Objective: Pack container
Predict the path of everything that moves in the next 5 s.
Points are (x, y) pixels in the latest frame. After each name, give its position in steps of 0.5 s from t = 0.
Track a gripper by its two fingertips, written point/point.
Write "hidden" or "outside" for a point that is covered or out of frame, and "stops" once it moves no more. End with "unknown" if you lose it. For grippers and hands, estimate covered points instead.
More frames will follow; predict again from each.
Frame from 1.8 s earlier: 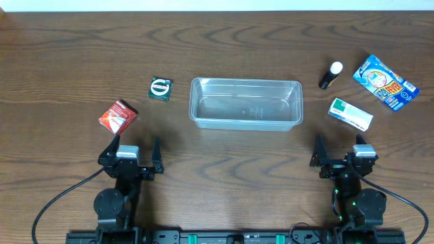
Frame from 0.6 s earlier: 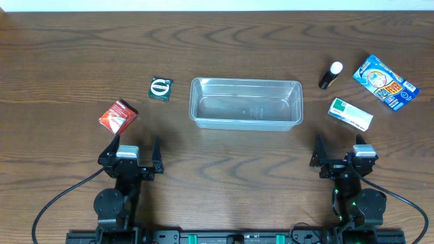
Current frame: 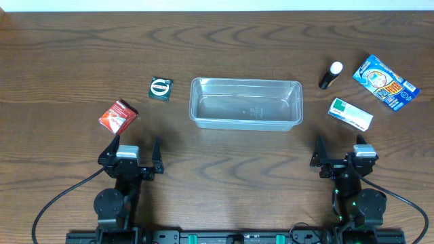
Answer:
blue printed box: (386, 83) (386, 83) (386, 83) (386, 83) (386, 83) (386, 83) (385, 83) (384, 83) (384, 83) (395, 69) (357, 43)
robot's right gripper: (321, 135)/(358, 136) (321, 135)/(357, 135) (330, 96)/(368, 98) (327, 56)/(363, 58) (391, 67)/(427, 79) (389, 66)/(427, 67) (382, 75)/(403, 75) (391, 75)/(391, 75) (391, 76)/(391, 76) (400, 71)/(400, 71) (373, 28)/(373, 28)

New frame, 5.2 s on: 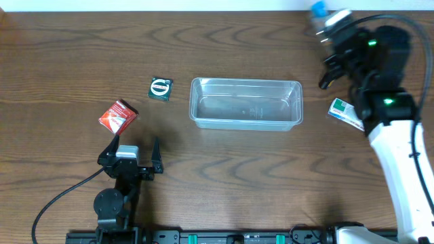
blue printed box: (328, 31) (257, 77) (258, 89) (256, 97) (258, 98) (261, 98) (260, 105) stops
robot's right gripper: (330, 34)/(330, 34) (261, 75)/(261, 75) (259, 89)/(259, 89) (254, 96)/(254, 96) (255, 94)/(255, 94) (263, 98)/(265, 87) (255, 104)/(257, 89) (262, 88)/(270, 67) (323, 79)/(364, 66) (355, 91)/(391, 105) (368, 99)/(390, 127)

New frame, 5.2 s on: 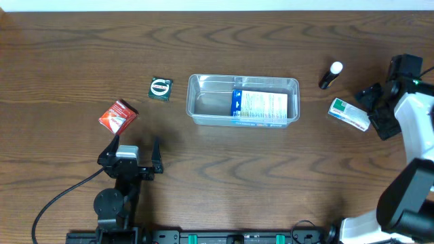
white and green box: (351, 115) (350, 114) (349, 114) (350, 114) (351, 117) (352, 119) (345, 112) (328, 98) hidden (270, 95) (265, 97)
robot's right gripper: (365, 103)/(382, 131) (358, 103)/(371, 130) (356, 99)/(368, 125) (349, 103)/(360, 126) (349, 108)/(360, 122) (348, 114)/(360, 123) (348, 117)/(360, 124) (335, 80)/(349, 80) (267, 84)/(276, 72) (262, 93)/(266, 82) (261, 102)/(263, 90)

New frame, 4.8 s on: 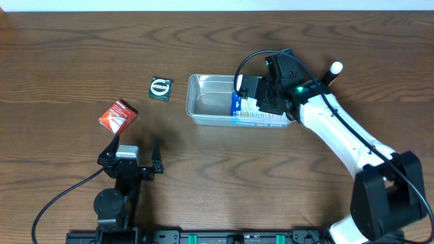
robot's right gripper: (261, 98)/(264, 87) (261, 103)/(263, 92) (267, 102)/(270, 89) (267, 103)/(270, 88) (266, 104)/(269, 87) (266, 63)/(284, 37) (326, 56)/(362, 49) (325, 66)/(350, 67) (325, 69)/(345, 70) (329, 69)/(341, 69) (332, 69)/(339, 69)

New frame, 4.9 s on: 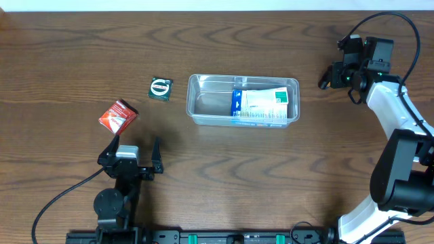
dark bottle with white cap: (330, 75) (330, 75) (328, 60) (277, 69) (247, 86) (231, 94) (224, 97) (223, 96) (223, 98) (224, 102) (225, 102)
robot's right gripper: (331, 69)/(340, 69) (332, 69)/(339, 68) (331, 60)/(338, 58) (278, 59)/(285, 55) (245, 84)/(251, 78) (227, 89)/(232, 84) (223, 94)/(228, 89) (221, 91)/(226, 86) (221, 94)/(225, 89) (222, 98)/(226, 93) (222, 99)/(227, 92)

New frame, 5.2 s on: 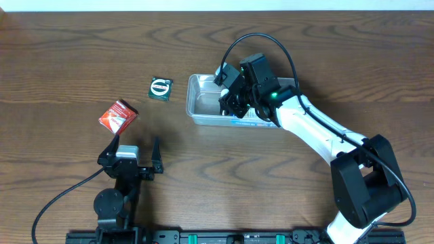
robot's left gripper: (119, 135)/(156, 139) (119, 135)/(156, 139) (119, 135)/(156, 139) (119, 135)/(156, 139) (119, 135)/(156, 139) (119, 135)/(156, 139) (119, 136)/(155, 138) (105, 125)/(144, 126) (105, 117)/(138, 125) (100, 112)/(130, 121) (107, 113)/(135, 123)
robot's right gripper: (221, 101)/(229, 91) (217, 99)/(230, 83) (261, 52)/(299, 34) (373, 58)/(409, 75) (377, 67)/(411, 86) stops

